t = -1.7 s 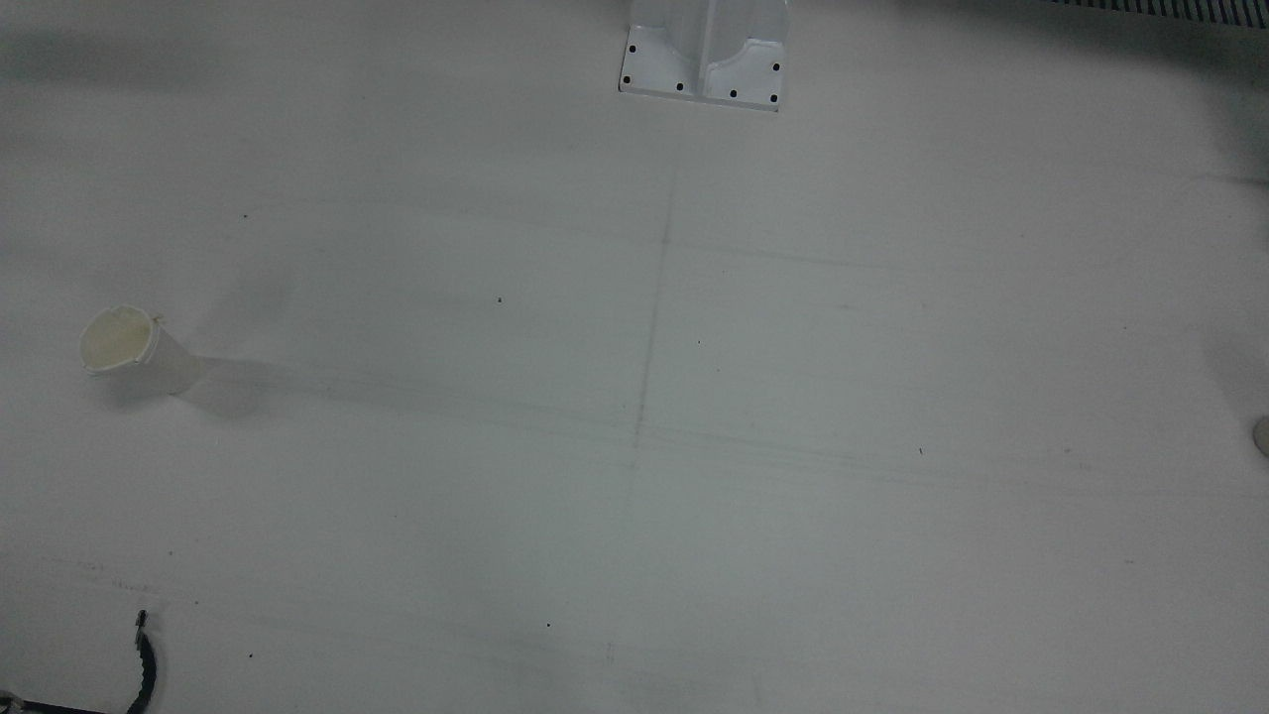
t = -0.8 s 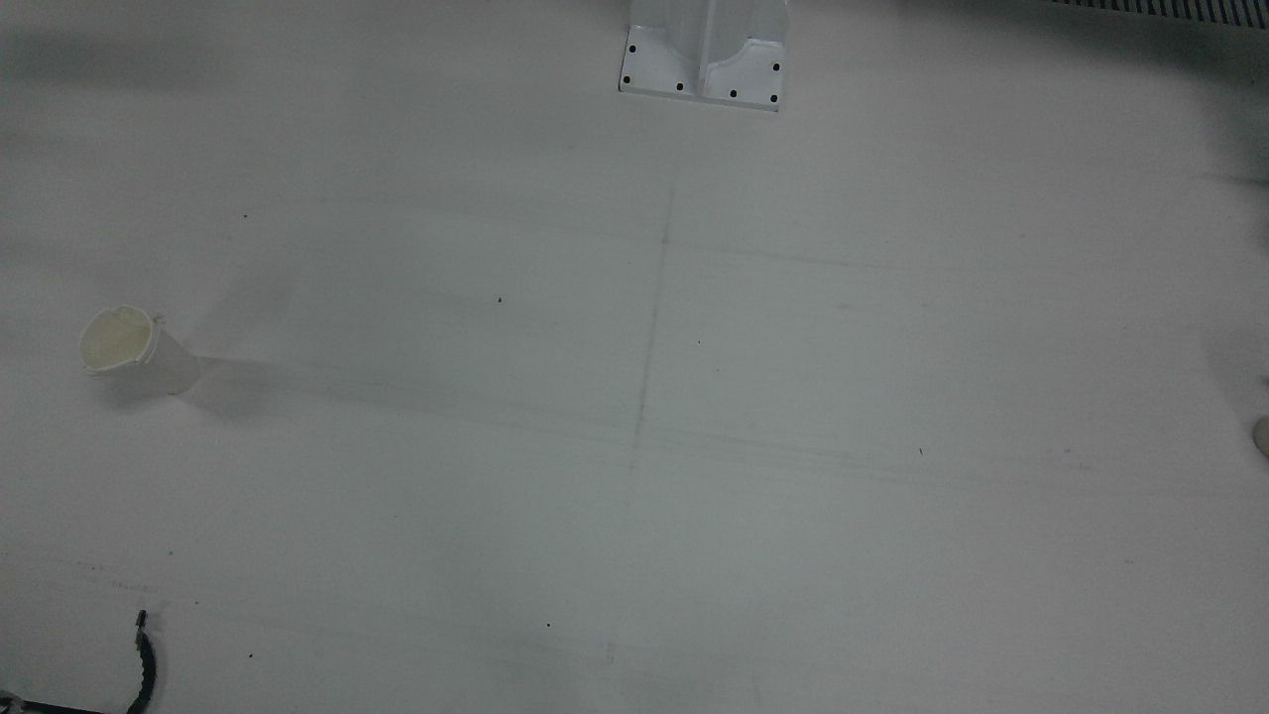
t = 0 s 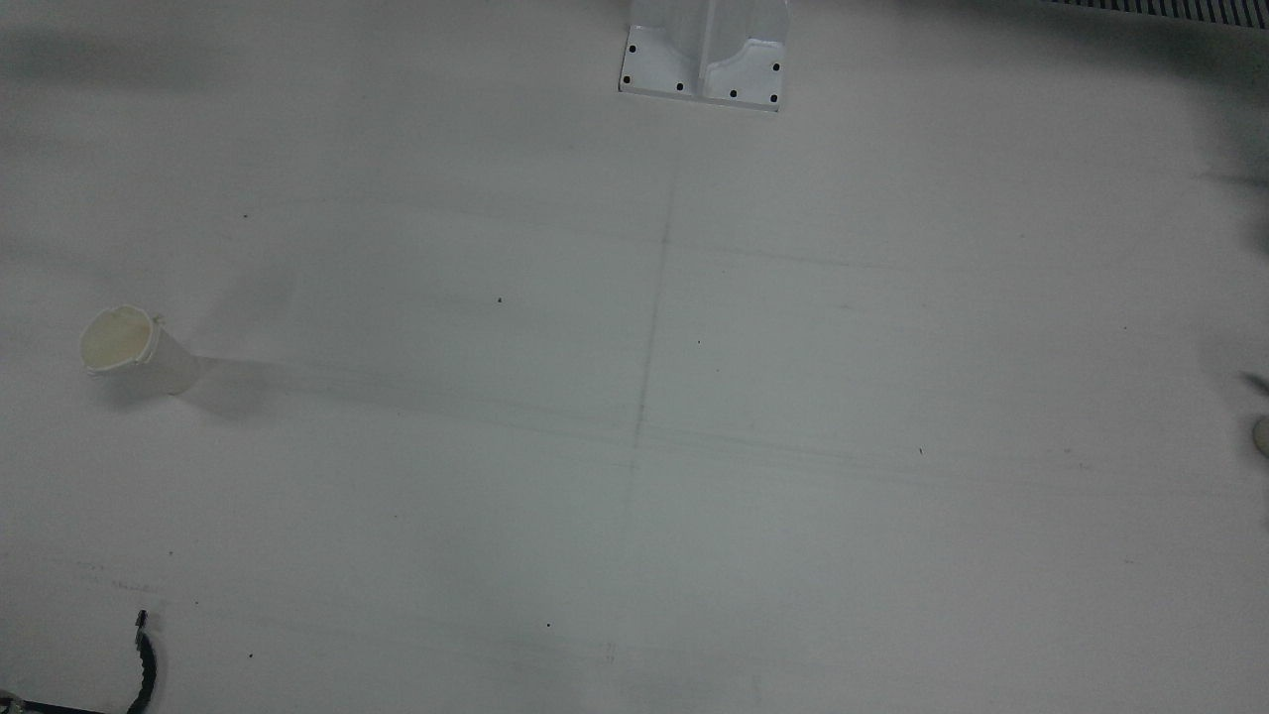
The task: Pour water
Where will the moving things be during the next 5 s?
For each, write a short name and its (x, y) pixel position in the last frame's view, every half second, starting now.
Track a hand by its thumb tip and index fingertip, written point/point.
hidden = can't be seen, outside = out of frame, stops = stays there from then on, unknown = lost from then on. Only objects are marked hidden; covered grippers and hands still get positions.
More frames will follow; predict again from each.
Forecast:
white paper cup: (139, 351) (139, 351) (139, 351) (139, 351) (139, 351) (142, 352) (144, 354) (143, 352) (111, 325) (93, 292) (179, 202)
beige mug: (1265, 434) (1266, 436) (1267, 438) hidden hidden hidden hidden hidden hidden (1227, 394) (1044, 332)
left five-fingered robot hand: outside outside outside outside outside outside outside (215, 323)/(157, 418) (174, 318)/(128, 373) (147, 304)/(113, 322) (244, 220)/(220, 223)
right five-fingered robot hand: outside outside outside outside outside outside outside outside outside (1178, 403)/(1187, 419) (1013, 331)/(1003, 352)

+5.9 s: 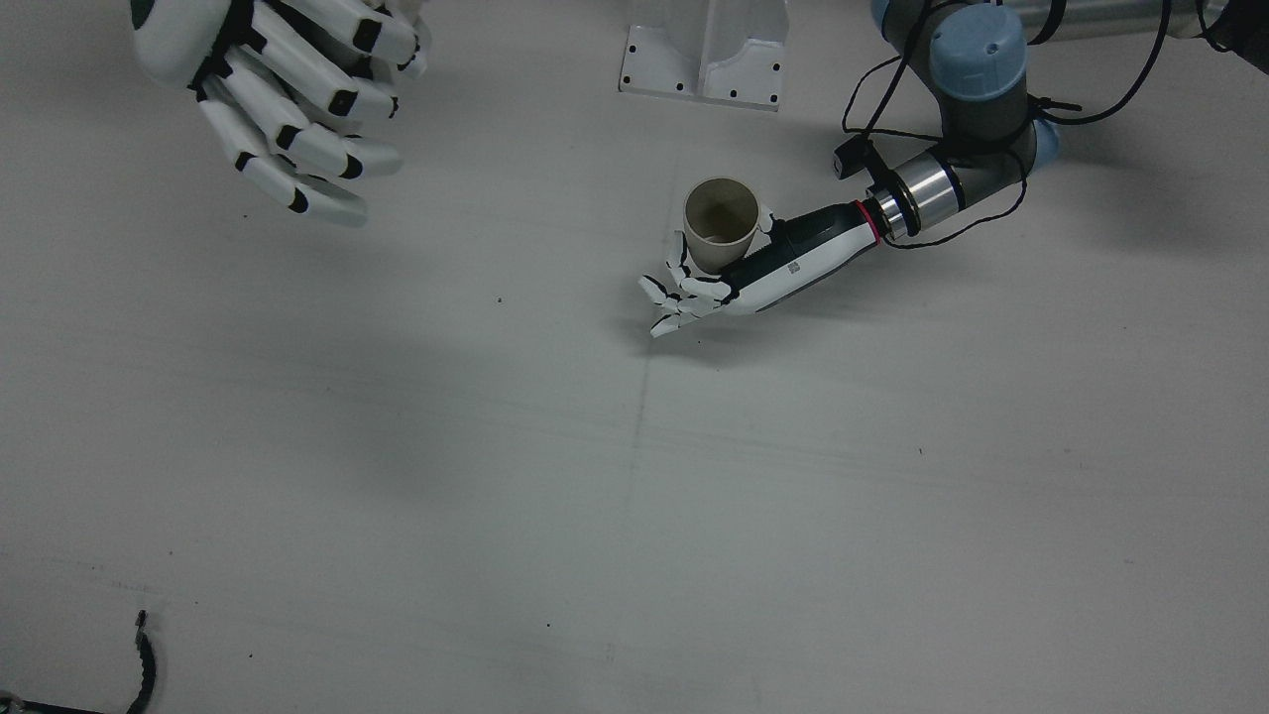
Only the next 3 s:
white paper cup: (333, 44) (497, 119) (539, 185) (156, 213) (20, 277) (7, 360) hidden
beige mug: (720, 222) (699, 209) (706, 214) (811, 282) (986, 344) (1196, 402) hidden
left five-fingered robot hand: (414, 71)/(410, 48) (567, 136)/(565, 145) (595, 192)/(593, 228) (185, 218)/(174, 262) (31, 274)/(31, 321) (7, 345)/(26, 393) outside
right five-fingered robot hand: (722, 202)/(676, 232) (703, 190)/(656, 222) (709, 196)/(663, 229) (805, 268)/(765, 298) (956, 332)/(938, 364) (1134, 394)/(1147, 429) (1230, 442)/(1249, 478)

